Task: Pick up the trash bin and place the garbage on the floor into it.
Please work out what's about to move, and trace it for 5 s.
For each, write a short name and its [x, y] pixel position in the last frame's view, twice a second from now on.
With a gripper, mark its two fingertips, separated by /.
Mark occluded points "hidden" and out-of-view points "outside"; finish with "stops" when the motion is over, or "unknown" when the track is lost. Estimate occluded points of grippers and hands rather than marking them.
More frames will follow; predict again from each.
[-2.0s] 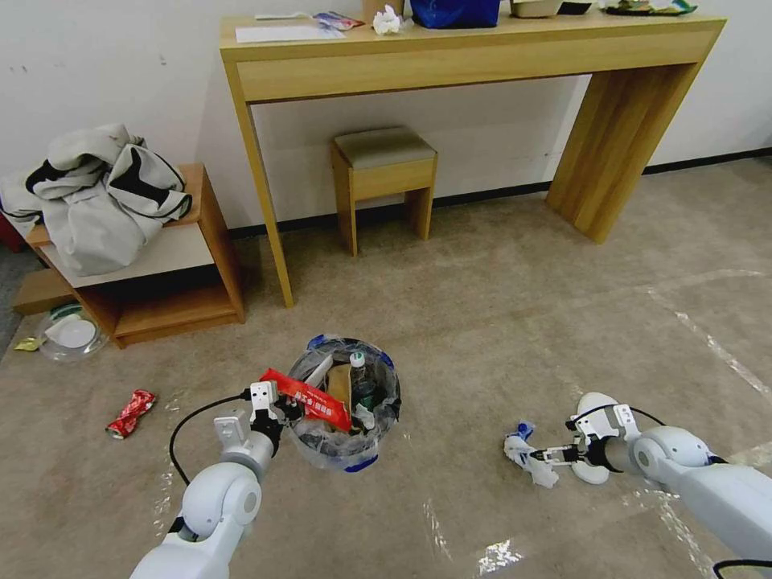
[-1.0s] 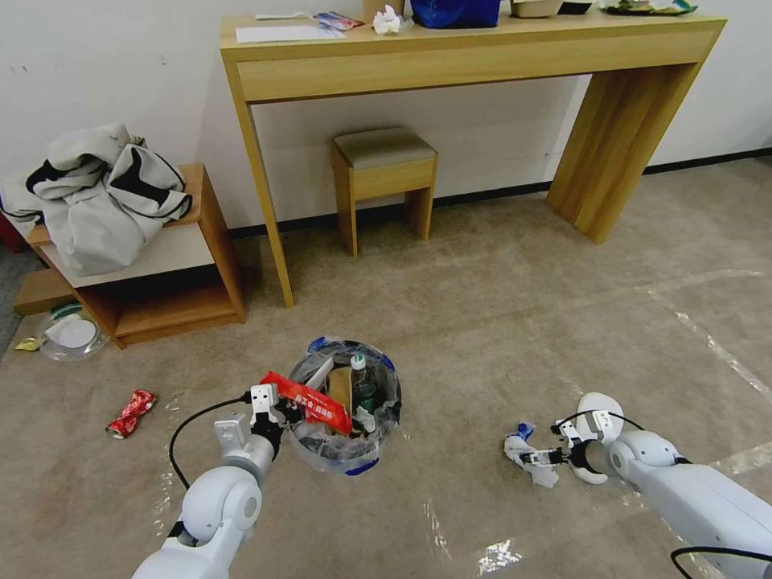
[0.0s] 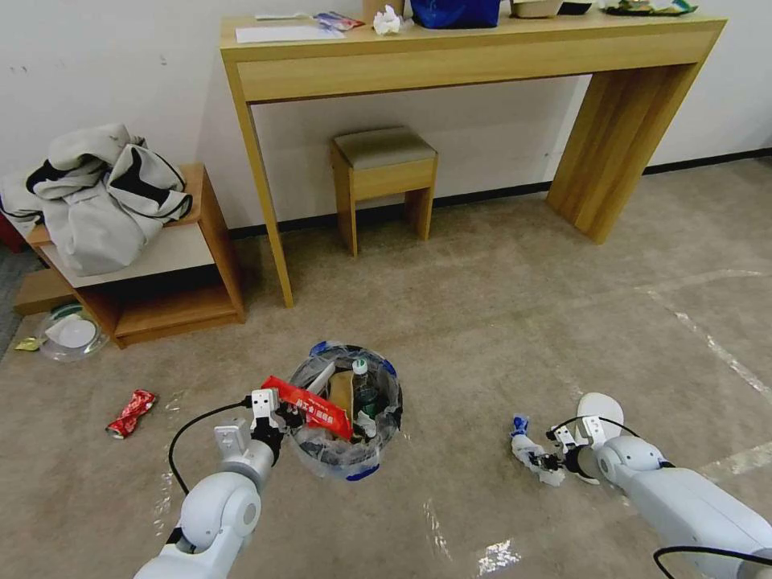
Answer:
trash bin with plastic liner: [345, 410] [349, 412] [352, 414] [356, 419] [362, 425] [368, 429] [371, 431] [375, 431] [379, 432] [381, 433] [384, 436]
white and blue plastic bag: [532, 452] [543, 438] [554, 423] [554, 397] [525, 358] [477, 343] [433, 350] [418, 365] [408, 378] [405, 386] [400, 391]
robot's left gripper: [299, 389]/[300, 389] [301, 389]/[301, 389] [304, 390]/[305, 390] [310, 392]/[311, 392] [317, 398]/[318, 398] [322, 402]/[323, 402] [325, 402]/[326, 402] [330, 403]/[331, 403] [334, 404]/[335, 404] stops
robot's right gripper: [542, 458]/[533, 459] [542, 459]/[542, 459] [562, 444]/[562, 444] [570, 410]/[570, 410] [530, 368]/[530, 368] [477, 352]/[477, 352] [433, 368]/[433, 369] [419, 384]/[419, 384] [414, 390]/[414, 391] [410, 399]/[410, 399] [410, 406]/[409, 406]

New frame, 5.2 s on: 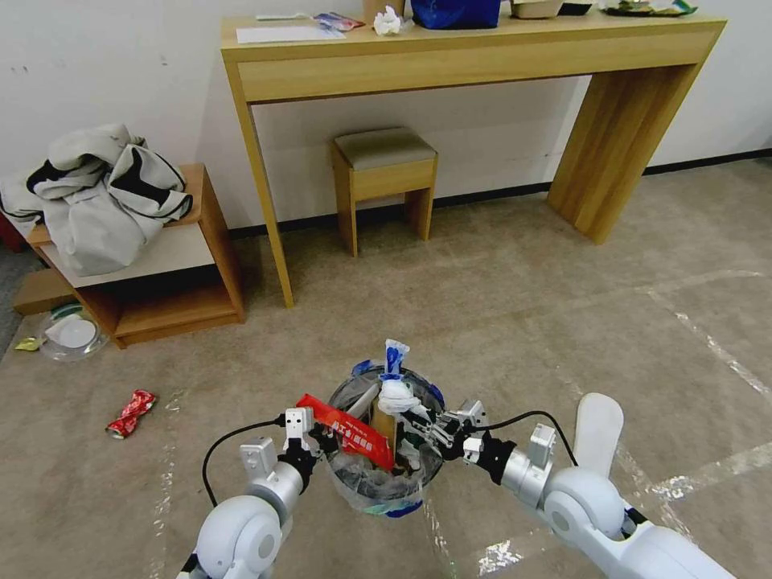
trash bin with plastic liner: [385, 438] [385, 440] [385, 439] [379, 432] [376, 432] [375, 428] [374, 423] stops
white and blue plastic bag: [398, 392] [393, 423] [390, 422] [387, 417] [384, 419] [382, 416] [382, 411] stops
robot's left gripper: [340, 410]/[340, 410] [339, 412]/[340, 412] [337, 411]/[337, 411] [333, 407]/[334, 407] [330, 405]/[331, 405] [329, 401]/[330, 401] [328, 397]/[329, 397] stops
robot's right gripper: [411, 406]/[405, 411] [427, 400]/[405, 424] [433, 397]/[403, 431] [453, 379]/[422, 411] [501, 376]/[467, 401] [560, 384]/[523, 402] [615, 401]/[574, 407] [668, 428]/[624, 429] [649, 439]/[609, 431] [606, 440]/[570, 427] [633, 448]/[595, 433]

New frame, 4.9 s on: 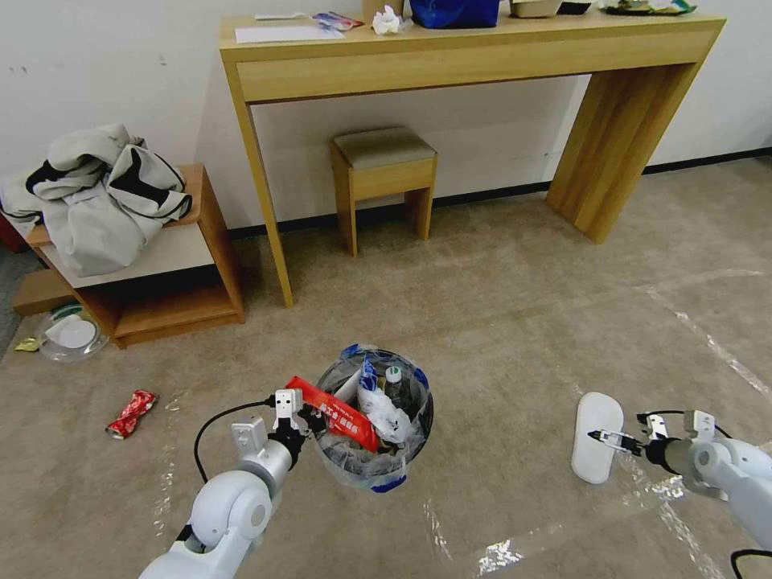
white slipper: [597, 438] [597, 438] [597, 438] [597, 438] [597, 438] [598, 437] [600, 437] [600, 437] [599, 434] [605, 437] [621, 427]
robot's right gripper: [630, 447]/[592, 432] [626, 447]/[589, 431] [604, 436]/[568, 422] [611, 442]/[574, 428] [615, 447]/[578, 431] [616, 454]/[578, 437] [613, 458]/[575, 441] [609, 459]/[576, 445] [604, 456]/[586, 449] [596, 453]/[596, 453] [614, 450]/[614, 450]

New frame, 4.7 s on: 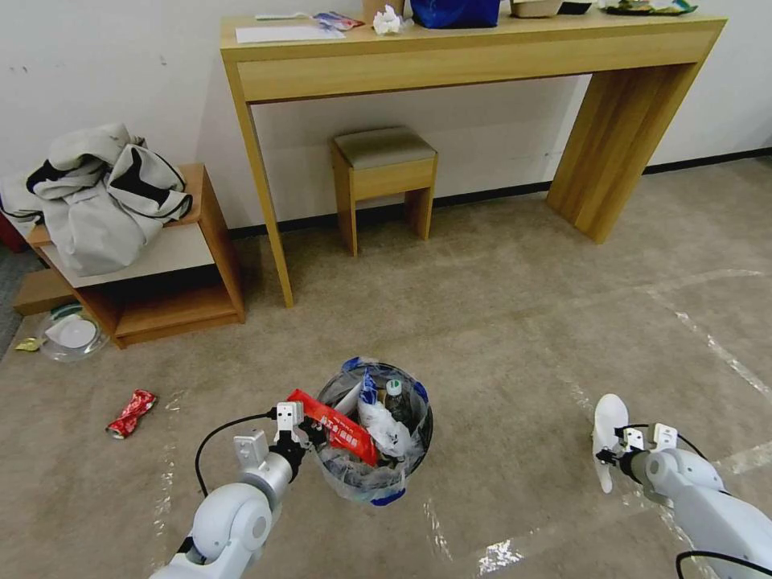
trash bin with plastic liner: [373, 431] [373, 431] [375, 432] [377, 436] [381, 438] [387, 440] [397, 444] [399, 448] [398, 444] [396, 438] [396, 435]
white and blue plastic bag: [382, 422] [382, 422] [385, 422] [386, 428] [390, 431] [396, 434] [405, 435] [409, 440] [407, 439] [402, 434] [401, 432]
white slipper: [609, 439] [630, 420] [606, 325] [550, 272] [491, 277] [439, 305] [401, 344] [390, 359] [386, 387] stops
robot's left gripper: [329, 404]/[329, 404] [329, 404]/[330, 404] [331, 403]/[332, 403] [331, 407]/[332, 407] [335, 407]/[336, 408] [341, 410]/[342, 410] [350, 412]/[351, 412] [354, 415]/[354, 415] [354, 411]/[355, 411] [350, 405]/[351, 405] [351, 404]/[351, 404]
robot's right gripper: [600, 454]/[600, 454] [622, 435]/[621, 435] [591, 341]/[591, 341] [549, 297]/[549, 297] [495, 300]/[494, 300] [440, 346]/[440, 346] [410, 381]/[410, 381] [401, 396]/[400, 396] [395, 414]/[395, 414] [395, 421]/[395, 421] [398, 416]/[394, 421]

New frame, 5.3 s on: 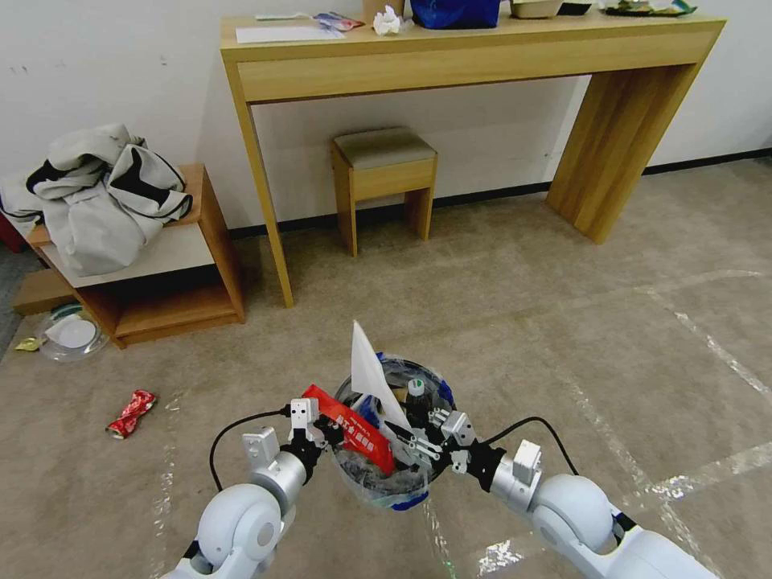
trash bin with plastic liner: [393, 431] [393, 434] [391, 433] [390, 429] [380, 428] [377, 428] stops
white slipper: [376, 387] [399, 388] [401, 393] [398, 391] [392, 391] [389, 391] stops
robot's left gripper: [348, 402]/[349, 402] [348, 405]/[348, 405] [345, 404]/[346, 404] [344, 402]/[345, 402] [334, 400]/[335, 400] [326, 401]/[327, 401] stops
robot's right gripper: [404, 405]/[390, 423] [414, 395]/[383, 435] [418, 391]/[386, 434] [422, 390]/[390, 434] [450, 369]/[416, 411] [464, 369]/[427, 408] [463, 371]/[427, 410] [461, 373]/[425, 412] stops

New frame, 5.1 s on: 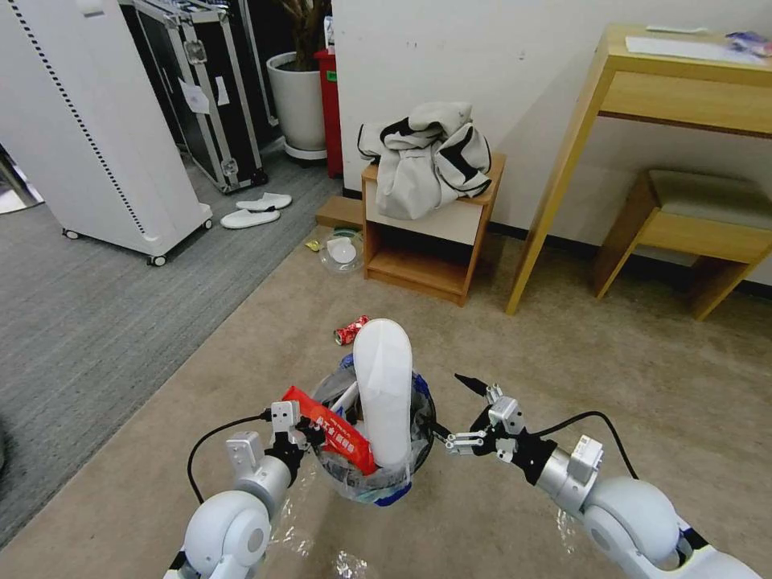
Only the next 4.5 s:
trash bin with plastic liner: [373, 428] [370, 426] [367, 423] [364, 421] [359, 419] [351, 417] [338, 416] [337, 415] [331, 418] [321, 417]
white slipper: [384, 392] [381, 389] [378, 387] [373, 386] [369, 384] [363, 382] [347, 381] [346, 381] [342, 384] [332, 383]
robot's left gripper: [326, 403]/[327, 403] [326, 402]/[326, 402] [321, 400]/[321, 400] [315, 398]/[316, 398] [312, 397]/[313, 397] [306, 395]/[307, 395] [291, 396]/[292, 396] [289, 397]/[290, 396] [285, 400]/[286, 400] [274, 400]/[275, 399]
robot's right gripper: [459, 377]/[423, 416] [459, 375]/[424, 414] [459, 376]/[423, 414] [470, 366]/[432, 399] [486, 359]/[448, 388] [486, 360]/[448, 389] [484, 360]/[446, 389] [482, 368]/[444, 397] [483, 380]/[445, 411] [481, 389]/[447, 420]

